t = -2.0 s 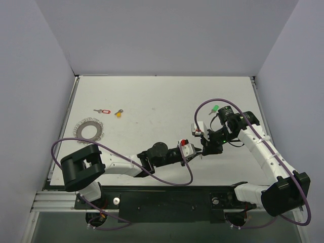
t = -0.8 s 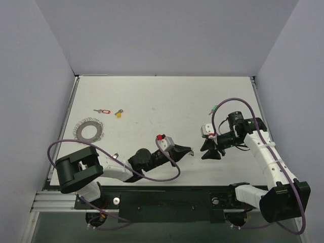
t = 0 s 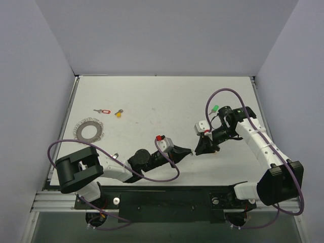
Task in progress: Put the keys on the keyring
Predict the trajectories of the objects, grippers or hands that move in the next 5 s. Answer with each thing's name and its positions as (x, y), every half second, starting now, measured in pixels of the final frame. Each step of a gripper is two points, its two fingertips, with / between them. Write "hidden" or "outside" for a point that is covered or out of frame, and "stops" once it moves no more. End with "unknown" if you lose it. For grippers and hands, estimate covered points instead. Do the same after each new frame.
small key with black head: (192, 153) (192, 155) (192, 156) (193, 157) (193, 157) (193, 157) (194, 156) (197, 155) (199, 155) stops
robot's left gripper: (191, 151)/(191, 151) (192, 152)/(192, 152) (192, 152)/(192, 152) (192, 153)/(192, 153) (192, 153)/(192, 153) (192, 153)/(192, 153) (190, 148)/(192, 152) (187, 145)/(192, 154) (192, 142)/(194, 147) (195, 148)/(196, 154) (198, 149)/(199, 153)

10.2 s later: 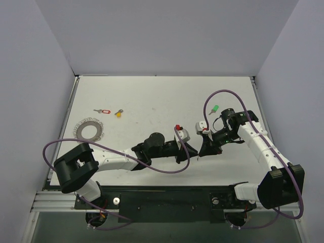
small key with black head: (197, 158) (195, 157) (196, 156) (197, 155) (197, 156) (197, 158) (198, 157) (204, 150) (224, 138) (228, 136) (220, 135)
robot's left gripper: (197, 153)/(198, 154) (197, 152)/(197, 152) (196, 150)/(196, 150) (197, 152)/(197, 152) (197, 153)/(197, 153) (198, 153)/(198, 153) (195, 150)/(198, 155) (174, 135)/(179, 142) (137, 130)/(149, 140) (132, 135)/(144, 145) (132, 134)/(144, 145)
robot's right gripper: (199, 156)/(199, 154) (199, 156)/(199, 153) (199, 156)/(198, 152) (199, 155)/(198, 152) (199, 154)/(198, 153) (199, 154)/(199, 153) (199, 154)/(199, 153) (204, 149)/(205, 147) (227, 137)/(228, 136) (231, 136)/(232, 135) (219, 132)/(219, 132)

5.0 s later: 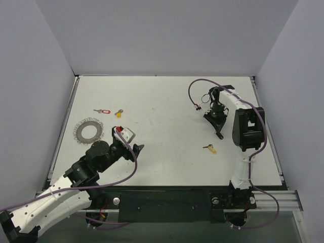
robot's left gripper: (132, 134)/(144, 145) (132, 135)/(144, 145) (132, 135)/(144, 146) (132, 135)/(144, 146) (132, 135)/(144, 145) (130, 132)/(143, 140) (123, 128)/(137, 130) (111, 123)/(126, 123) (97, 125)/(112, 122) (94, 129)/(110, 126) (92, 132)/(101, 130)
robot's right gripper: (218, 133)/(219, 132) (218, 132)/(218, 131) (216, 133)/(217, 132) (215, 134)/(218, 131) (216, 130)/(219, 127) (220, 132)/(225, 129) (220, 129)/(225, 126) (220, 130)/(226, 126) (219, 130)/(225, 127) (213, 135)/(218, 131) (214, 136)/(218, 132)

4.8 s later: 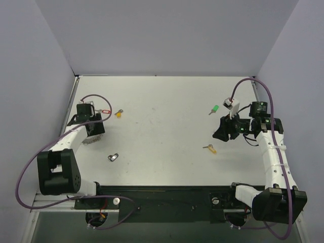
metal disc with keyrings: (89, 131) (89, 131) (89, 131) (91, 134) (91, 131) (94, 131) (98, 133) (99, 134) stops
robot's left gripper: (90, 134)/(102, 132) (95, 130)/(100, 130) (98, 129)/(101, 129) (100, 129)/(100, 129) (95, 120)/(95, 120) (95, 115)/(95, 115) (108, 127)/(108, 127) (110, 130)/(111, 130) (111, 130)/(114, 130) (111, 129)/(114, 129) (111, 132)/(113, 133)

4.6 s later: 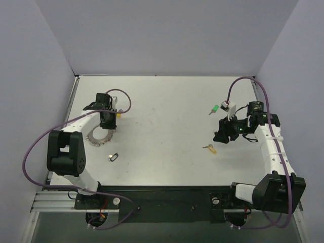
metal disc with keyrings: (100, 134) (100, 134) (100, 134) (100, 134) (100, 134) (102, 131) (118, 123) (156, 134) (176, 140) (176, 145) (173, 149)
robot's left gripper: (112, 129)/(115, 129) (111, 133)/(113, 134) (112, 135)/(112, 135) (111, 136)/(113, 136) (112, 135)/(112, 135) (109, 129)/(109, 129) (118, 118)/(118, 118) (157, 120)/(157, 120) (180, 129)/(180, 129) (180, 134)/(180, 134) (184, 135)/(184, 135)
robot's right gripper: (214, 139)/(219, 135) (214, 139)/(219, 135) (214, 139)/(219, 135) (214, 140)/(219, 136) (214, 140)/(219, 136) (214, 140)/(219, 136) (214, 141)/(219, 136) (213, 151)/(215, 144) (213, 151)/(212, 142) (211, 154)/(210, 144) (205, 152)/(205, 144)

